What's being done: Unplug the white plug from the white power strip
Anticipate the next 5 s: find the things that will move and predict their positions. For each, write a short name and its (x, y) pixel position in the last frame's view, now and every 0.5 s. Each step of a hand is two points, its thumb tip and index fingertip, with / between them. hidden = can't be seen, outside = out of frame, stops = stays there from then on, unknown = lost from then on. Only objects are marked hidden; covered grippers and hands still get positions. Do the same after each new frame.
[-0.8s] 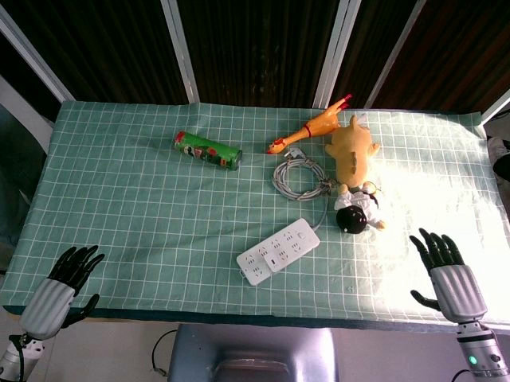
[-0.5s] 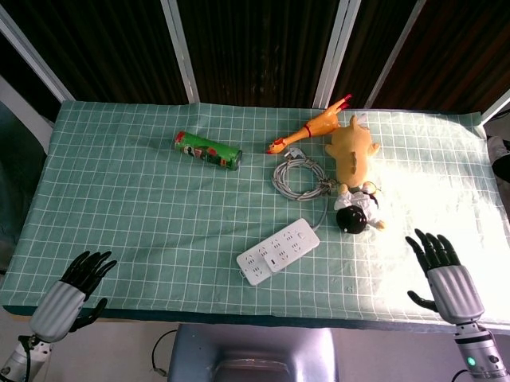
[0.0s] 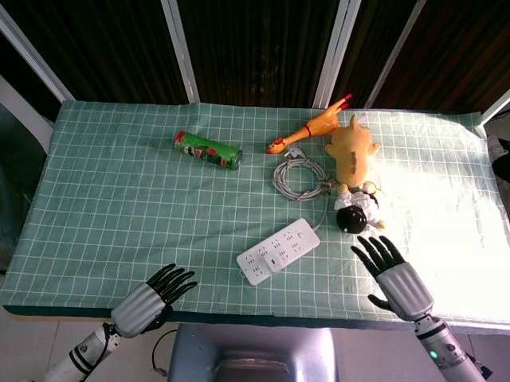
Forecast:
left robot hand: (171, 308)/(196, 283) (209, 298)/(234, 276) (229, 294)/(253, 273) (236, 290)/(258, 270) (238, 292)/(261, 272) stops
right robot hand: (369, 296)/(352, 247) (331, 293)/(307, 248) (312, 290)/(284, 247) (306, 290)/(278, 247) (294, 289)/(266, 248) (282, 286)/(257, 252) (277, 281)/(258, 254) (274, 277)/(260, 255) stops

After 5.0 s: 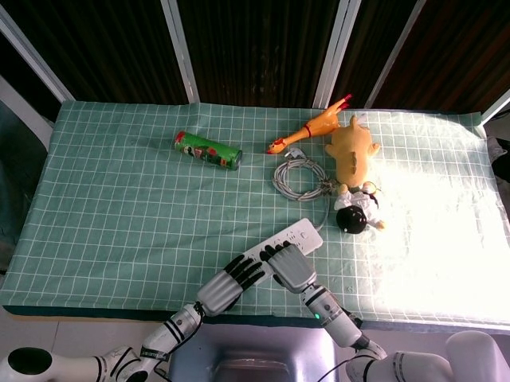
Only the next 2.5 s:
left robot hand: (241, 294)/(265, 273) (243, 292)/(266, 271) (238, 286)/(261, 267) (226, 284)/(248, 261) (207, 278)/(228, 251) (132, 274)/(145, 241)
right robot hand: (274, 275)/(261, 254) (273, 275)/(263, 254) (308, 271)/(297, 251) (336, 273)/(330, 258) (357, 274)/(344, 250) (416, 280)/(419, 233)

